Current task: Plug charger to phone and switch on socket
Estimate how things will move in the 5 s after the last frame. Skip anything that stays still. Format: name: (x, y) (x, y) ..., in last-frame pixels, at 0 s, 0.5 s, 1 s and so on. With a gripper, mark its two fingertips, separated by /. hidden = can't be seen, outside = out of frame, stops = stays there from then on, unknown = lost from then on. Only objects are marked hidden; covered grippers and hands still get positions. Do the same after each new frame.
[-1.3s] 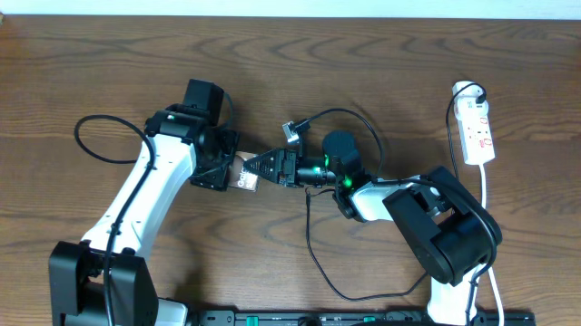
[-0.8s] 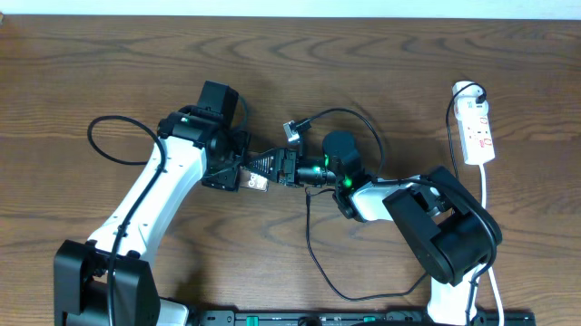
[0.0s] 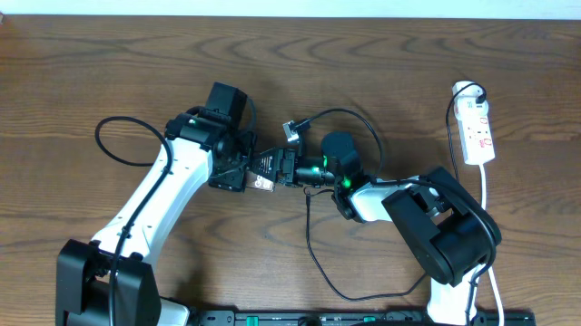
robot's right gripper: (245, 163)/(258, 169) (246, 162)/(258, 168) (242, 167)/(253, 171) (241, 169)/(250, 172) stops

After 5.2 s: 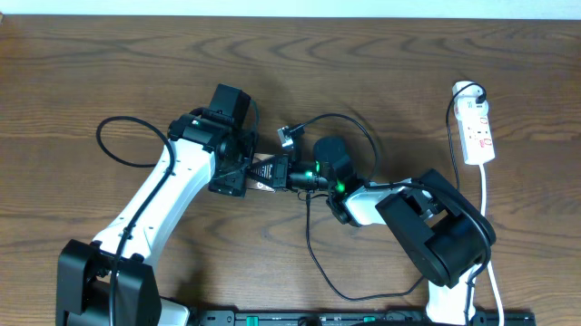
Galaxy smartphone: (241, 169) (260, 154) (279, 139) (287, 124) (290, 109) (292, 93) (279, 96) (266, 98) (261, 101) stops
robot's left gripper: (240, 187)/(250, 150) (235, 177)/(252, 142) (238, 154)/(262, 126) (251, 124)/(270, 101) (255, 111)/(271, 88) (249, 95)/(265, 70) (244, 87)/(260, 61) (244, 85)/(260, 60) (244, 84)/(261, 61) (247, 81)/(260, 67) (250, 79)/(257, 70)
robot's right gripper: (246, 171)/(247, 171) (251, 170)/(252, 171) (276, 151)/(276, 151) (313, 110)/(313, 110) (318, 97)/(318, 97) (294, 96)/(294, 96) (275, 100)/(275, 100) (268, 103)/(268, 104) (265, 106)/(264, 106) stops

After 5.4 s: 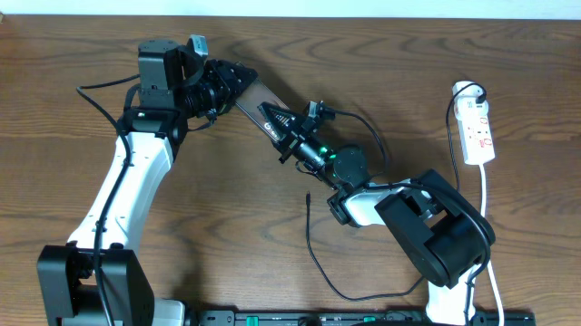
Galaxy smartphone: (259, 103) (259, 103) (258, 102) (258, 102) (257, 103) (256, 103) (252, 102) (212, 97) (192, 106) (188, 109) (203, 123)
robot's left gripper: (250, 81)/(256, 73) (250, 81)/(254, 75) (251, 80)/(252, 78) (251, 80)/(252, 78) (251, 80)/(252, 79) (250, 80)/(250, 79) (247, 79)/(248, 78) (196, 72)/(197, 71) (187, 81)/(187, 81) (186, 82)/(187, 82) (193, 97)/(193, 97)
robot's right gripper: (262, 107)/(262, 108) (262, 108)/(261, 108) (261, 107)/(261, 108) (261, 107)/(261, 108) (262, 106)/(260, 110) (270, 94)/(251, 121) (270, 94)/(251, 121) (267, 97)/(250, 125) (267, 105)/(264, 120) (281, 119)/(294, 135) (282, 137)/(314, 148)

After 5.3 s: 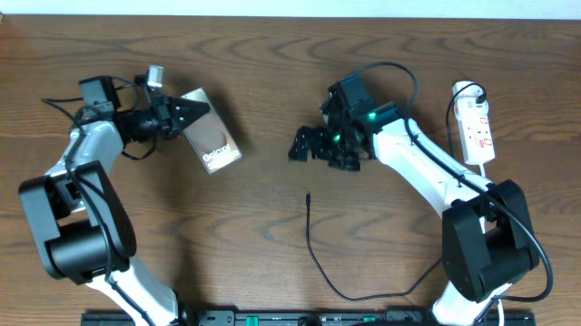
Galaxy smartphone: (211, 130) (222, 134) (226, 135) stops
robot's left gripper: (207, 107)/(207, 107) (227, 112)/(227, 112) stops
robot's right gripper: (291, 155)/(327, 163) (291, 198)/(333, 197) (281, 195)/(323, 195) (288, 200)/(329, 206) (292, 204)/(328, 209) (293, 208)/(326, 212) (297, 210)/(330, 213) (294, 207)/(327, 210) (297, 203)/(327, 206) stops

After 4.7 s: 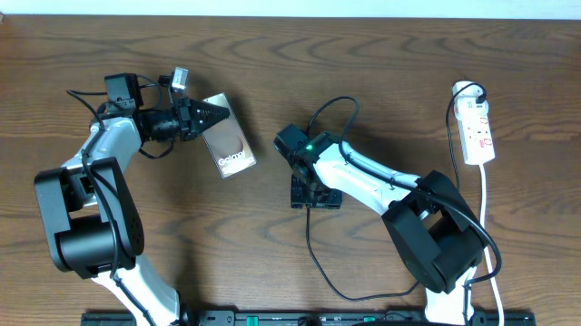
black charger cable: (393, 221) (393, 221) (394, 221) (394, 221) (394, 221) (394, 221) (394, 221) (394, 221) (384, 219) (375, 223) (383, 226)
robot's right gripper: (302, 204)/(325, 205) (303, 204)/(324, 205) (307, 204)/(321, 204) (308, 204)/(319, 204) (307, 206)/(313, 206) (307, 206)/(313, 206) (309, 206)/(311, 206) (310, 206)/(310, 206) (286, 206)/(286, 206) (259, 221)/(259, 221) (267, 222)/(267, 222)

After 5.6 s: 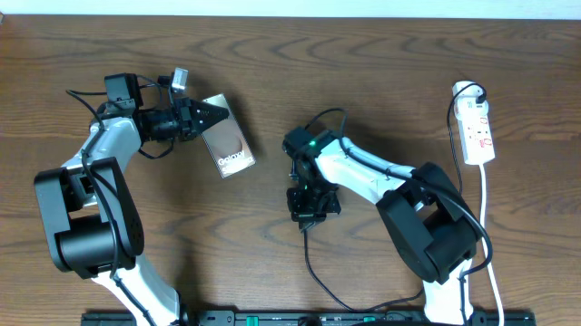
Galaxy smartphone: (228, 136) (228, 136) (228, 136) (226, 132) (225, 127) (221, 111) stops
black charger cable: (393, 230) (392, 232) (394, 224) (381, 204) (375, 196) (363, 197) (360, 197) (360, 198) (358, 196) stops
robot's left gripper: (226, 113)/(226, 113) (226, 113)/(226, 113) (226, 113)/(227, 113) (227, 110)/(227, 109) (226, 105)/(226, 105) (222, 88)/(222, 88) (222, 88)/(222, 88) (222, 88)/(222, 88) (230, 88)/(231, 88) (227, 87)/(227, 87) (219, 86)/(219, 85)
robot's right gripper: (304, 228)/(304, 228) (302, 233)/(302, 233) (307, 222)/(307, 222) (291, 171)/(291, 171) (282, 160)/(282, 160) (258, 170)/(258, 170) (253, 173)/(253, 173) (253, 178)/(253, 178) (250, 172)/(250, 172) (247, 166)/(247, 166) (243, 169)/(243, 169)

